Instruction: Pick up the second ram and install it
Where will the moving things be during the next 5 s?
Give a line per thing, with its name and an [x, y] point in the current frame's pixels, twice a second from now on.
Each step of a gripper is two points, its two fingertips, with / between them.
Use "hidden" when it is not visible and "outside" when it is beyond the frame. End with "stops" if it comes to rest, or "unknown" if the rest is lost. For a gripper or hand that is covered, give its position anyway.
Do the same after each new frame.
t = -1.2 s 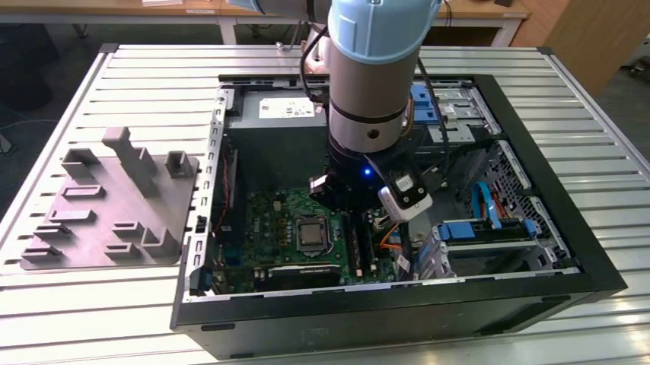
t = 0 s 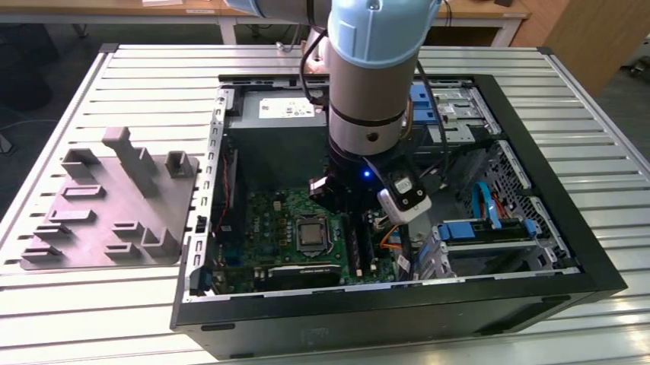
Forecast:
gripper: [359, 225]/[358, 226] [359, 226]/[358, 226] [358, 226]/[358, 226] [358, 226]/[358, 226] [358, 226]/[358, 226] [359, 226]/[357, 226] [361, 225]/[355, 225] [362, 219]/[357, 220] [364, 213]/[358, 214] stops

